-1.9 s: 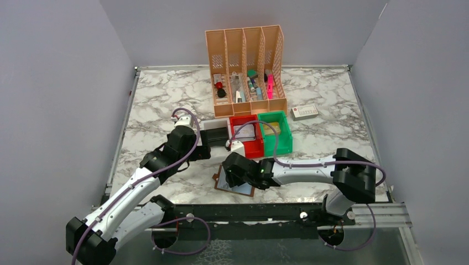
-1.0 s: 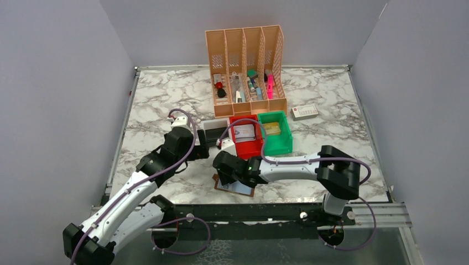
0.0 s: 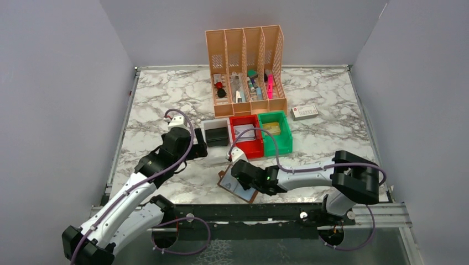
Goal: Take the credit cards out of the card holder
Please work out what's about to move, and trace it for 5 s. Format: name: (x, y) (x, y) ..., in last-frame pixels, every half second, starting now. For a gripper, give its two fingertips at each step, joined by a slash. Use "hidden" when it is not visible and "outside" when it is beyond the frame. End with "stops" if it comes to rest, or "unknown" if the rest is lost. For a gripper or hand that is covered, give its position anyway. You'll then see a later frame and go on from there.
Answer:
robot's left gripper: (185, 148)/(206, 145) (220, 167)/(230, 168) (229, 178)/(235, 180) (228, 179)/(231, 180) (224, 174)/(231, 176) (227, 177)/(230, 177) (228, 180)/(231, 181) (229, 181)/(229, 181) (228, 180)/(228, 180) (227, 179)/(227, 179) (224, 175)/(233, 177)

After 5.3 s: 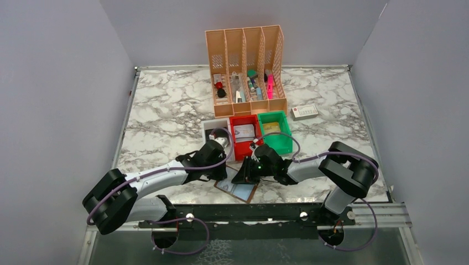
grey credit card: (228, 182) (229, 182) (231, 183) (231, 183) (232, 183) (232, 183) (234, 184) stops
robot's left gripper: (225, 177)/(228, 177) (225, 178)/(225, 178) (227, 178)/(227, 178) (228, 178)/(228, 178) (228, 178)/(228, 178) (229, 178)/(229, 178) (229, 178)/(229, 178) (229, 179)/(229, 179) (228, 180)/(228, 180) (234, 167)/(241, 168) (236, 180)/(238, 180)
robot's right gripper: (232, 181)/(234, 182) (234, 182)/(234, 182) (238, 185)/(238, 185) (245, 187)/(245, 187) (237, 182)/(240, 183) (237, 181)/(238, 182) (243, 185)/(243, 185) (248, 183)/(248, 183) stops

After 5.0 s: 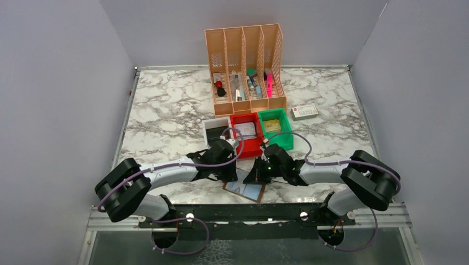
robot's right gripper: (245, 182)/(245, 182) (250, 183)/(250, 183) (246, 182)/(249, 184) (248, 185)/(251, 186) (250, 187)/(252, 187) (249, 186)/(253, 187) (248, 187)/(251, 187) (248, 187)/(250, 187) (250, 187)/(250, 187) stops

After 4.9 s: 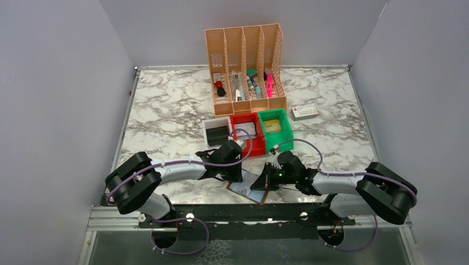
grey credit card: (245, 186) (248, 187) (248, 187) (255, 183) (263, 172) (262, 161) (253, 140) (246, 133) stops
robot's left gripper: (243, 181)/(243, 181) (243, 181)/(243, 181) (243, 181)/(243, 181) (244, 180)/(244, 180) (241, 180)/(241, 180) (228, 170)/(230, 170) (188, 143)/(204, 141) (181, 143)/(201, 141) stops
robot's right gripper: (251, 188)/(251, 188) (256, 190)/(256, 190) (251, 186)/(252, 186) (257, 183)/(257, 183) (264, 172)/(264, 172) (263, 165)/(263, 165) (255, 141)/(255, 141) (247, 128)/(247, 128) (251, 126)/(251, 126) (247, 128)/(248, 127) (246, 133)/(248, 130)

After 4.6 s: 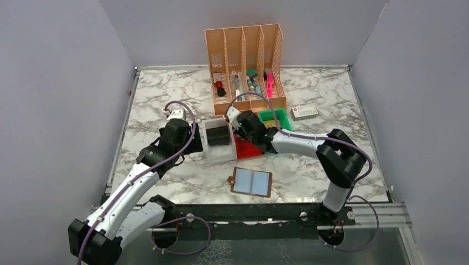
robot's right gripper: (246, 130)/(248, 127) (247, 135)/(250, 132) (248, 132)/(252, 129) (249, 140)/(251, 139) (246, 131)/(248, 131) (246, 134)/(249, 134) (245, 137)/(247, 136) (248, 138)/(252, 137) (243, 169)/(259, 164) (232, 181)/(249, 174) (233, 177)/(243, 174)

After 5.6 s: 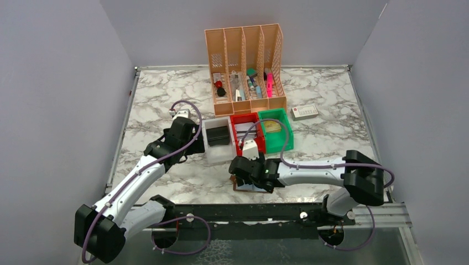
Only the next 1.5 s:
robot's right gripper: (240, 176)/(256, 170) (253, 179)/(271, 175) (248, 177)/(263, 175) (247, 175)/(262, 171)

